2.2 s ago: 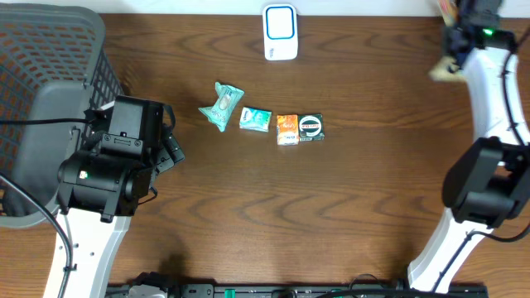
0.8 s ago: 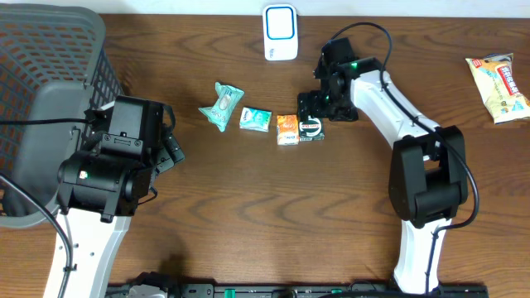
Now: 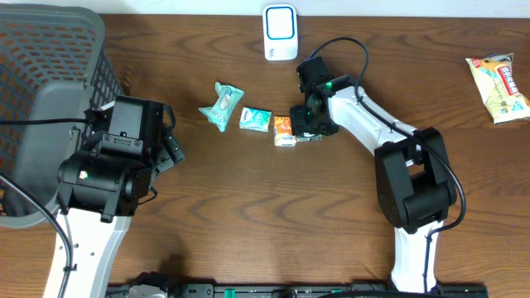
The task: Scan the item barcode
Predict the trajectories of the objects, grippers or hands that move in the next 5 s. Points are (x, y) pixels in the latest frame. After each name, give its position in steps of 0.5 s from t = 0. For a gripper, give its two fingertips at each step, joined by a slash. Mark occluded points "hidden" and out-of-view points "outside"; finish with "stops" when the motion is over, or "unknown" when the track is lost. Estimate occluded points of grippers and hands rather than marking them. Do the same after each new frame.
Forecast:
dark green box with round label: (309, 127) (310, 127) (311, 127) (308, 82) (293, 65) (283, 64) (285, 46) (290, 22) (288, 7) (286, 4) hidden
right gripper: (296, 112)/(298, 134) (299, 115)/(302, 137) (301, 113)/(303, 135) (301, 69)/(309, 92) (287, 52)/(295, 78) (277, 52)/(286, 77) (277, 38)/(290, 55) (280, 19)/(298, 27) (277, 7)/(299, 7) (276, 5)/(296, 4) (290, 8)/(308, 6)

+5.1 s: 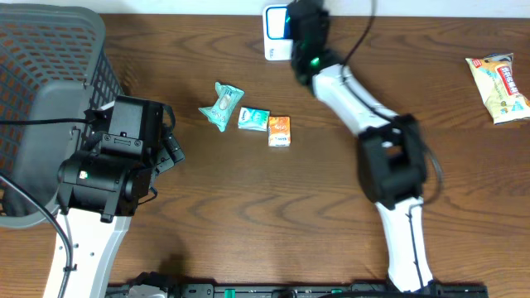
orange tissue pack: (279, 131) (279, 131) (279, 131) (279, 131) (279, 131) (279, 131) (278, 131) (295, 111) (312, 87) hidden hidden
right gripper: (291, 8)/(310, 6) (367, 38)/(385, 46) (442, 68)/(461, 86) (391, 87)/(404, 103) (331, 105)/(338, 118) (279, 122)/(280, 132) (281, 124)/(281, 132) (297, 107)/(298, 113) (314, 84)/(315, 89) (310, 61)/(312, 64) (300, 37)/(304, 38)

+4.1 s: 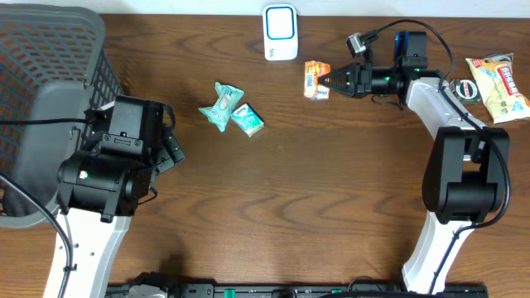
orange tissue pack: (316, 80) hidden hidden hidden hidden hidden hidden hidden hidden (442, 79) (442, 79)
right gripper: (318, 78)/(319, 82) (308, 54)/(310, 57) (297, 31)/(301, 32) (287, 7)/(292, 7) outside outside outside outside outside (250, 102)/(255, 108) (231, 126)/(239, 134)

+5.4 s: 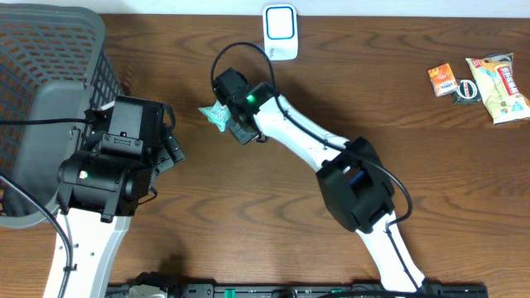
small teal tissue pack: hidden (264, 115) (281, 139) (288, 138) (286, 139) (298, 115) (319, 77) (316, 74) hidden hidden hidden
right gripper: (239, 132)/(247, 138) (265, 111)/(267, 117) (290, 131)/(291, 135) (308, 120)/(309, 124) (286, 132)/(287, 136) (300, 112)/(301, 117) (322, 77)/(323, 82) (319, 74)/(320, 79) (297, 47)/(300, 47) (276, 19)/(281, 16) (322, 29)/(327, 33)

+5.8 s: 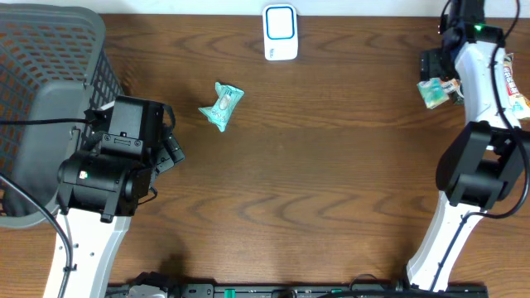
mint green wipes packet: (223, 106) (223, 106) (223, 106) (223, 106) (241, 111) (253, 113) (251, 117) (252, 115) (257, 117) (274, 129) (291, 140)
right gripper: (424, 60)/(426, 79) (335, 55)/(336, 60) (225, 65)/(226, 84) (211, 94)/(212, 113) (240, 93)/(242, 108) (260, 106)/(261, 114) (228, 110)/(238, 124) (235, 113)/(244, 126) (249, 116)/(256, 128) (281, 121)/(286, 128) (313, 126)/(316, 129)

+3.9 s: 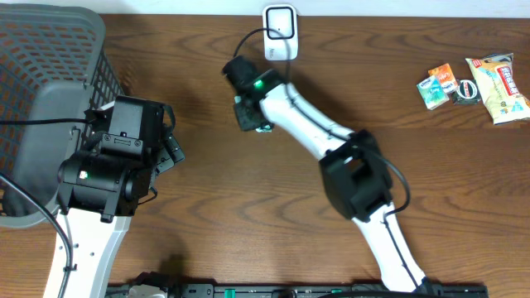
mint green wipes packet: (253, 114) (270, 126) (287, 137) (291, 140) (289, 134) (291, 90) (306, 30) (311, 48) (321, 83) (319, 106) (317, 129)
right gripper: (241, 115)/(248, 127) (273, 120)/(278, 128) (305, 125)/(308, 129) (300, 117)/(302, 122) (281, 126)/(281, 133) (290, 85)/(291, 90) (304, 27)/(306, 31) (308, 42)/(309, 50) (317, 73)/(321, 85) (310, 95)/(320, 102) (303, 116)/(318, 118)

